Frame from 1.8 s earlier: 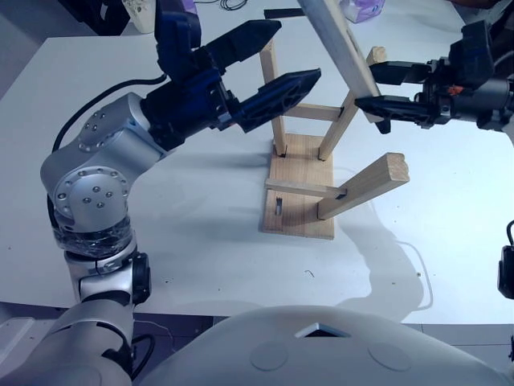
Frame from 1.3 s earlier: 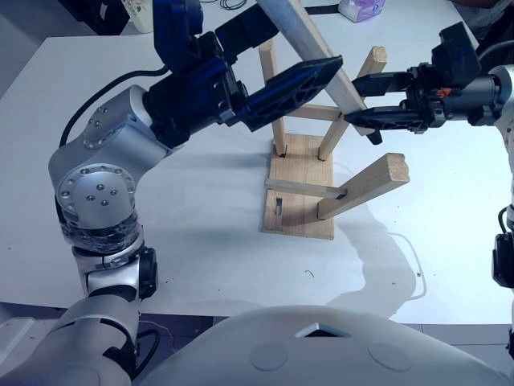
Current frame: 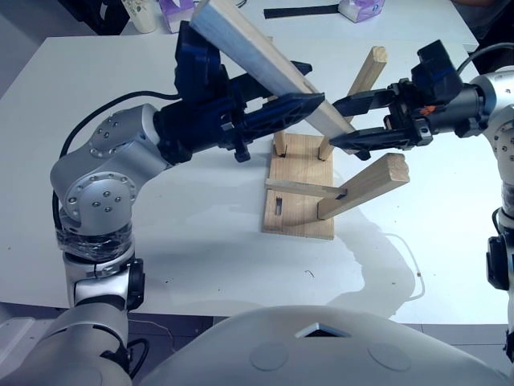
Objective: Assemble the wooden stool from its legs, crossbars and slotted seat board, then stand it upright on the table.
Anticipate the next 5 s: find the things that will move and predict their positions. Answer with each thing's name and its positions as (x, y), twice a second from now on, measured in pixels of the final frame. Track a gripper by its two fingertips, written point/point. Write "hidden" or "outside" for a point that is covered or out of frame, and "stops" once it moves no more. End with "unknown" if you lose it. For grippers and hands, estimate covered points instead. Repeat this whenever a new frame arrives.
wooden stool leg: (270, 69) (265, 70) (244, 56) (176, 109) (205, 166) (219, 182) (229, 189) (231, 184) (243, 180) (255, 173) (266, 165)
wooden stool frame: (315, 158) (315, 158) (315, 158) (315, 158) (315, 158) (315, 158) (315, 158) (309, 161) (310, 160) (312, 157) (316, 147)
left gripper: (312, 68)/(324, 96) (305, 66)/(318, 96) (268, 40)/(283, 65) (207, 102)/(219, 131) (227, 152)/(236, 178) (240, 169)/(246, 195) (250, 178)/(255, 203) (255, 178)/(256, 204) (265, 176)/(265, 201) (273, 171)/(275, 194) (282, 162)/(287, 184)
right gripper: (332, 105)/(328, 142) (331, 105)/(328, 141) (354, 94)/(347, 130) (412, 105)/(400, 133) (406, 119)/(395, 146) (396, 130)/(388, 157) (385, 140)/(381, 168) (381, 145)/(374, 173) (375, 148)/(372, 177) (388, 113)/(376, 136) (427, 19)/(389, 29)

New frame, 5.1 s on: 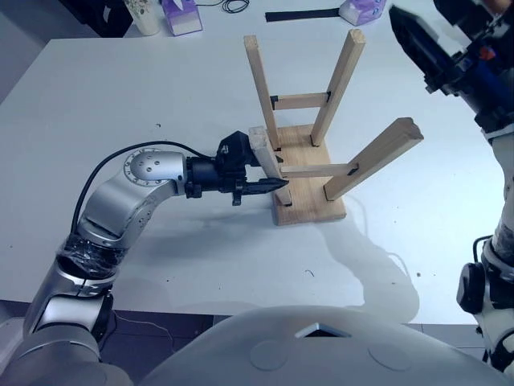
wooden stool leg: (268, 163) (271, 160) (271, 160) (271, 161) (273, 164) (274, 165) (269, 162) (259, 159) (258, 162) stops
wooden stool frame: (316, 145) (316, 142) (316, 142) (315, 143) (316, 143) (316, 142) (311, 141) (301, 139) stops
left gripper: (284, 160)/(289, 182) (285, 157)/(292, 178) (284, 157)/(291, 178) (284, 157)/(291, 178) (286, 160)/(292, 181) (287, 161)/(292, 183) (281, 159)/(288, 180) (271, 156)/(279, 177) (244, 148)/(255, 172) (216, 141)/(231, 167) (221, 51)/(242, 76)
right gripper: (435, 0)/(392, 7) (314, 57)/(280, 92) (308, 100)/(279, 126) (350, 75)/(320, 89) (438, 17)/(399, 22) (466, 51)/(429, 64) (459, 69)/(423, 84) (400, 84)/(367, 101) (424, 77)/(390, 92) (449, 69)/(414, 83) (442, 64)/(408, 79)

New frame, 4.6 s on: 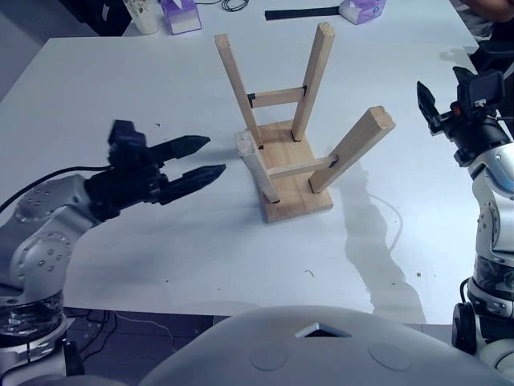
wooden stool leg: (256, 165) (256, 165) (255, 165) (258, 155) (248, 148) (248, 148) (241, 143) (292, 174) (324, 208) (324, 207) (290, 196)
wooden stool frame: (299, 139) (299, 139) (299, 139) (296, 128) (292, 125) (292, 125) (289, 126) (290, 133) (284, 154) stops
left gripper: (210, 139)/(226, 166) (224, 29)/(246, 54) (234, 0)/(259, 0) (279, 51)/(300, 64) (165, 100)/(192, 112) (131, 91)/(177, 97) (181, 81)/(225, 90) (264, 113)/(298, 135) (301, 137)/(328, 163) (231, 192)/(247, 218) (226, 190)/(240, 214)
right gripper: (454, 68)/(418, 81) (438, 64)/(405, 79) (421, 57)/(388, 74) (406, 72)/(376, 94) (414, 96)/(382, 111) (433, 69)/(390, 86) (381, 69)/(342, 90) (399, 84)/(365, 107) (411, 112)/(378, 132) (380, 177)/(362, 195) (373, 179)/(356, 198)

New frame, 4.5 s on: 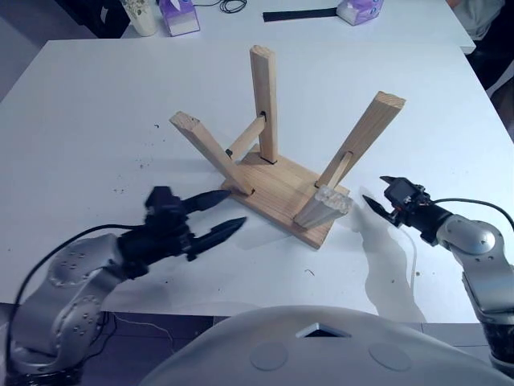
wooden stool leg: (324, 207) (290, 196) (256, 186) (222, 175) (225, 175) (256, 136) (251, 127) (239, 133) (237, 135) stops
wooden stool frame: (283, 154) (285, 156) (287, 157) (289, 158) (292, 159) (313, 157) (303, 165) (291, 170) stops
left gripper: (231, 192)/(247, 218) (226, 190)/(240, 214) (221, 187)/(234, 209) (215, 185)/(228, 205) (214, 191)/(230, 210) (217, 193)/(234, 215) (208, 179)/(226, 203) (205, 198)/(219, 221) (208, 204)/(221, 226) (219, 208)/(230, 231) (231, 214)/(239, 239)
right gripper: (380, 177)/(362, 195) (373, 179)/(356, 198) (366, 182)/(350, 202) (359, 184)/(345, 205) (358, 191)/(346, 211) (377, 192)/(368, 216) (389, 179)/(382, 207) (378, 180)/(374, 210) (372, 190)/(362, 218) (362, 200)/(350, 228) (350, 207)/(343, 235)

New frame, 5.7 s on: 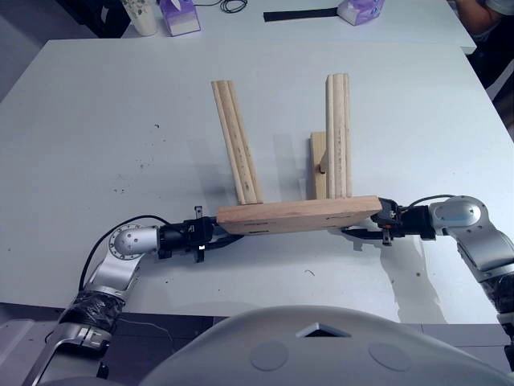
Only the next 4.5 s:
wooden stool leg: (237, 142) (231, 150) (234, 155) (237, 161) (227, 174) (232, 184) (230, 176) stops
wooden stool frame: (292, 174) (291, 183) (294, 146) (297, 109) (291, 113) (281, 125) (276, 120) stops
left gripper: (239, 223)/(244, 235) (237, 234)/(241, 246) (219, 203)/(226, 207) (201, 171)/(210, 167) (183, 172)/(190, 154) (192, 184)/(207, 168) (191, 172)/(188, 161) (165, 166)/(169, 162) (161, 157)/(192, 161) (170, 136)/(206, 140)
right gripper: (344, 218)/(341, 231) (347, 227)/(344, 239) (372, 199)/(368, 207) (398, 171)/(392, 175) (401, 151)/(394, 159) (363, 154)/(353, 161) (366, 151)/(361, 157) (385, 155)/(374, 160) (394, 148)/(368, 152) (385, 134)/(354, 138)

